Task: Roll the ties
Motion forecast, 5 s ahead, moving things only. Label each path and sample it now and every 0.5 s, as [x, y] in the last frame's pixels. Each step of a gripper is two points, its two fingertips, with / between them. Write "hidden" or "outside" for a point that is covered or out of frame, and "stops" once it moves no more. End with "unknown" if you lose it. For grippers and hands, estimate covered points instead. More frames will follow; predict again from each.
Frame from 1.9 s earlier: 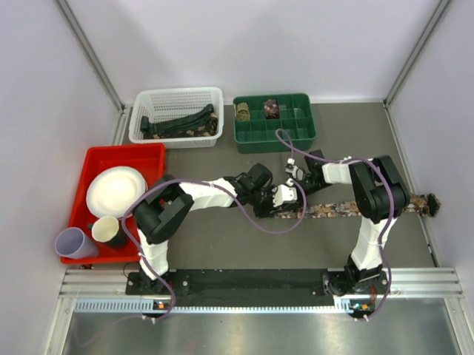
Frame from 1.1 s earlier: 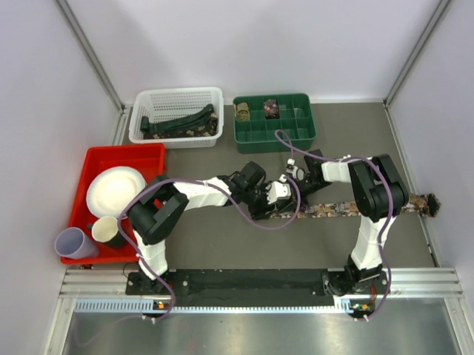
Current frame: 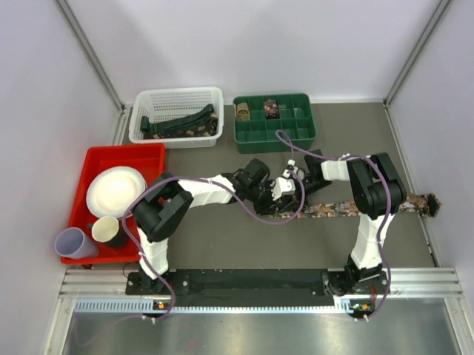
robot's left gripper: [275, 209]/[276, 214] [275, 209]/[276, 215] [274, 211]/[275, 215] [274, 211]/[275, 215] [274, 211]/[275, 215] [274, 209]/[275, 216] [271, 205]/[274, 220] [272, 205]/[276, 220] [279, 205]/[282, 216] [274, 207]/[277, 220] [254, 203]/[257, 218]

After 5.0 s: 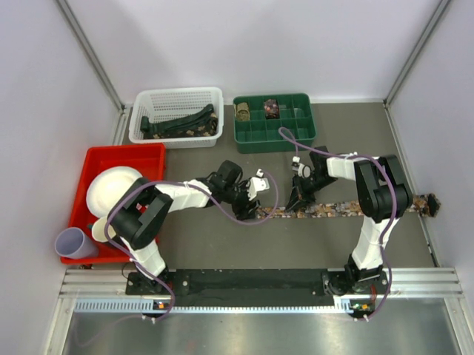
robot's left gripper: [253, 204]/[257, 217] [264, 206]/[265, 215] [276, 209]/[277, 216] [276, 208]/[277, 216] [276, 208]/[277, 216] [267, 204]/[270, 220] [269, 207]/[271, 216] [283, 198]/[286, 211] [264, 207]/[266, 217] [276, 205]/[277, 210] [283, 207]/[284, 213]
robot's right gripper: [287, 211]/[287, 211] [287, 210]/[287, 210] [287, 210]/[287, 210] [281, 205]/[287, 208] [277, 207]/[277, 208] [285, 210]/[285, 210] stops

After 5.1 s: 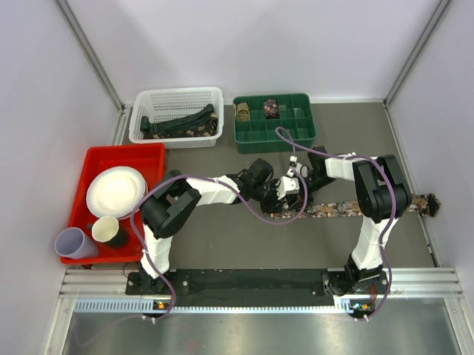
robot's left gripper: [282, 208]/[283, 212] [280, 209]/[280, 213] [280, 209]/[280, 213] [278, 201]/[281, 220] [283, 200]/[284, 216] [281, 210]/[281, 215] [281, 207]/[281, 217] [279, 206]/[279, 219] [265, 200]/[268, 213] [273, 206]/[275, 217] [282, 207]/[283, 211]

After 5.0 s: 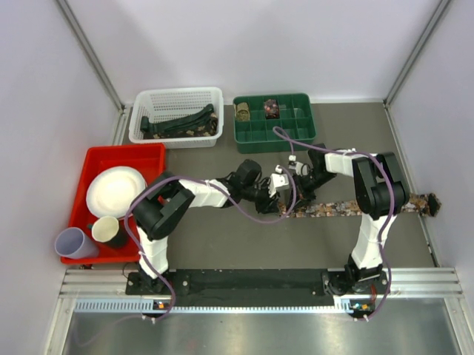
robot's left gripper: [281, 207]/[282, 212] [289, 205]/[290, 212] [287, 207]/[289, 219] [286, 208]/[288, 214] [286, 209]/[286, 214] [283, 209]/[283, 214] [281, 209]/[281, 214] [280, 210]/[281, 214] [276, 205]/[278, 220] [275, 202]/[278, 218] [287, 207]/[288, 214]

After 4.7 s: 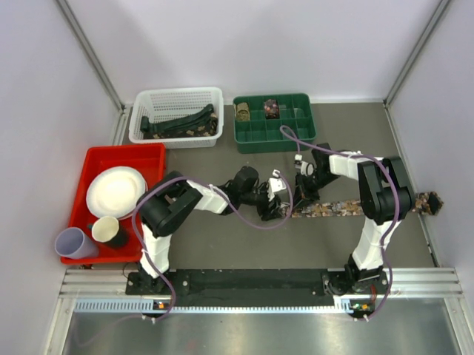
robot's right gripper: [291, 210]/[291, 210] [292, 209]/[292, 209] [289, 204]/[297, 206] [283, 204]/[289, 207] [285, 207]/[285, 207] [289, 209]/[289, 209] stops

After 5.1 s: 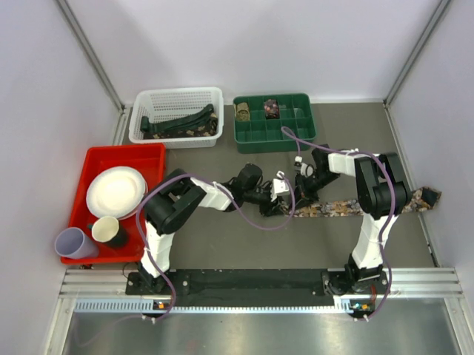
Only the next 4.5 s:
robot's right gripper: [290, 210]/[290, 210] [290, 205]/[296, 208] [287, 201]/[290, 203] [288, 205]/[288, 205] [285, 206]/[288, 207] [292, 208]/[292, 208] [295, 210]/[295, 210] [294, 209]/[296, 210] [287, 199]/[293, 203] [283, 204]/[284, 205]

